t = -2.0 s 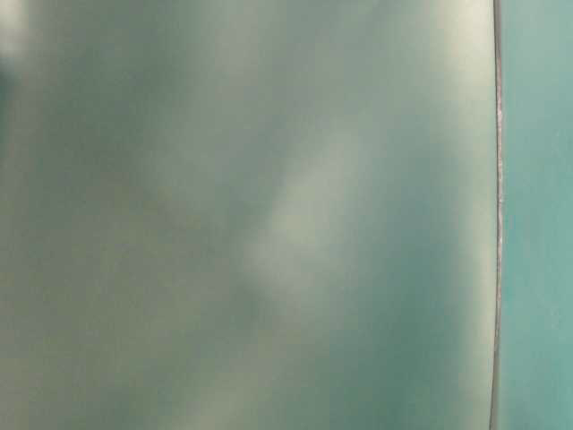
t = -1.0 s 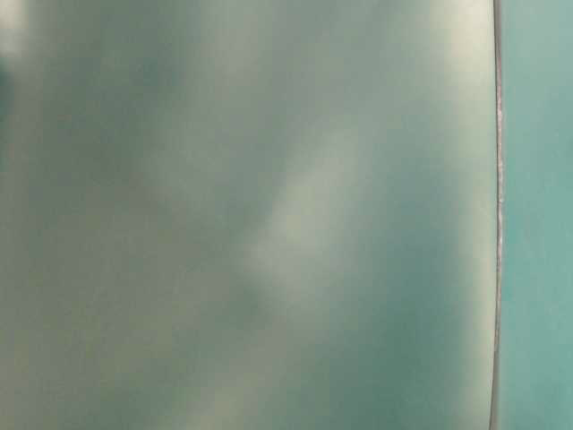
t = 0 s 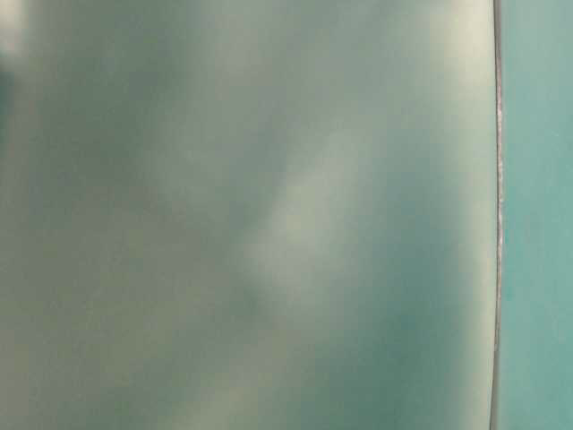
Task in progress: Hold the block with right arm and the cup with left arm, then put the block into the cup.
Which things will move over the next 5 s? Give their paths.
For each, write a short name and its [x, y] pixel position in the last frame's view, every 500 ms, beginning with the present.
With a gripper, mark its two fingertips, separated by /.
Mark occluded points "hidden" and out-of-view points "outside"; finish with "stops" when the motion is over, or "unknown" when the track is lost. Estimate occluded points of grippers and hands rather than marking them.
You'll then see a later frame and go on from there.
orange block: hidden hidden hidden hidden hidden hidden hidden hidden hidden [462, 3] [420, 102]
yellow cup: hidden hidden hidden hidden hidden hidden [552, 426] [555, 426] [557, 389] [557, 321] [547, 252]
left gripper: outside outside outside outside outside outside outside outside outside [461, 4]/[454, 1] [419, 111]/[411, 107]
right gripper: outside outside outside outside outside outside outside outside outside [571, 297]/[571, 291] [571, 244]/[571, 247]

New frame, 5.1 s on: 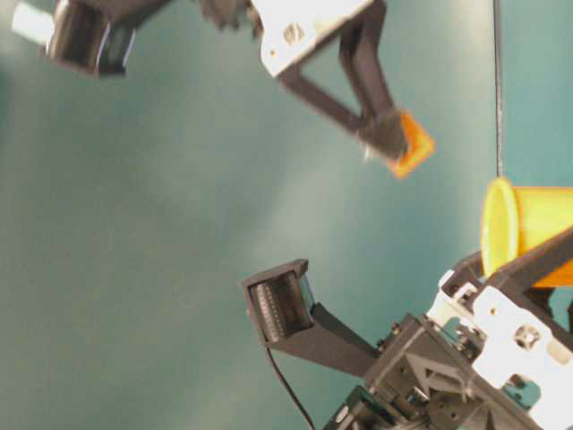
orange block: [403, 143] [386, 236] [391, 243] hidden hidden hidden hidden hidden hidden hidden hidden
left gripper: [402, 155]/[394, 150] [384, 254]/[378, 246] [390, 259]/[383, 252] [392, 259]/[384, 258] stops

